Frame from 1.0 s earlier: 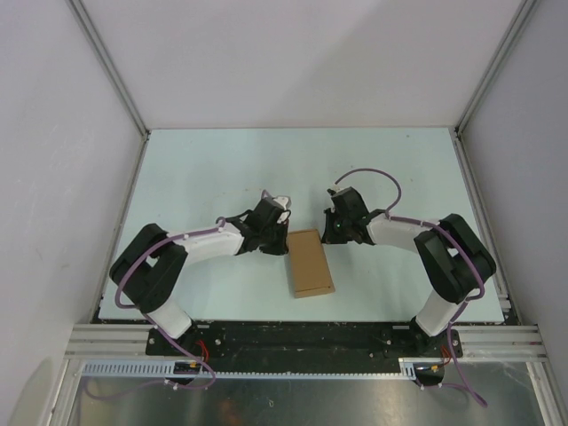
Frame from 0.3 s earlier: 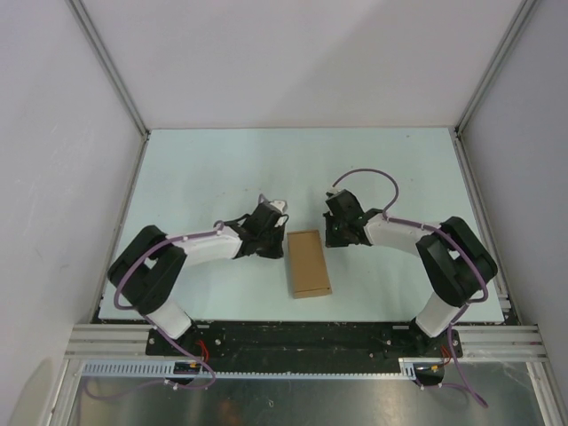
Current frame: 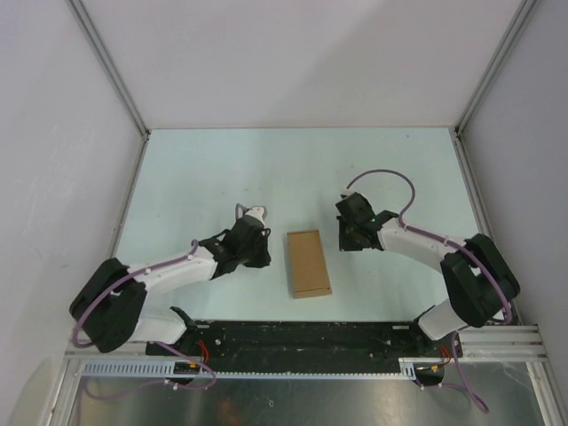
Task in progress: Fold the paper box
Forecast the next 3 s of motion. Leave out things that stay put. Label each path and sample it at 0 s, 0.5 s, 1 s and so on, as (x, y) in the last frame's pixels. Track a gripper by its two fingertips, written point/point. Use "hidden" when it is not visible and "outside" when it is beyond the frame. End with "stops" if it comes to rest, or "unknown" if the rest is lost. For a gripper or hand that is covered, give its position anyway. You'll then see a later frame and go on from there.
robot's left gripper: (270, 259)/(270, 259) (280, 276)/(280, 276) (284, 284)/(284, 284) (293, 288)/(293, 288) (294, 288)/(294, 288) (268, 275)/(281, 276) (238, 248)/(266, 250)
robot's right gripper: (343, 247)/(343, 247) (348, 280)/(348, 280) (334, 282)/(334, 282) (328, 284)/(328, 284) (333, 286)/(333, 286) (341, 270)/(354, 270) (362, 240)/(390, 248)

